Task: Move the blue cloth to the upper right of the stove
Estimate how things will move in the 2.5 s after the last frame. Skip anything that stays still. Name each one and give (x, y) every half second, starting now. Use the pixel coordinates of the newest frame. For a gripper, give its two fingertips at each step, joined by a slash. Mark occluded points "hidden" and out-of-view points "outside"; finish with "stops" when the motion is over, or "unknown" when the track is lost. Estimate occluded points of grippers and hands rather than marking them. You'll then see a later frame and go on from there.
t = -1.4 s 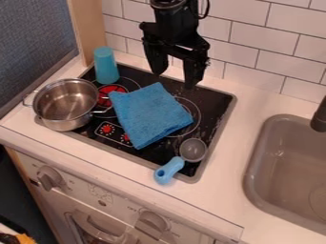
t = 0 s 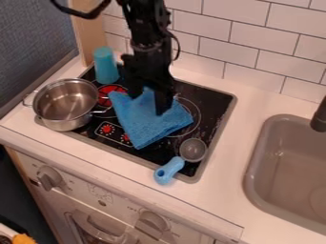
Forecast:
blue cloth: (149, 114) (149, 114) (155, 110) (184, 108) (213, 107) (237, 106)
black robot gripper: (134, 97)/(160, 114) (134, 110)/(159, 126) (142, 107)/(166, 123) (172, 106)/(195, 123) (201, 104)/(224, 122) (225, 103)/(248, 121)

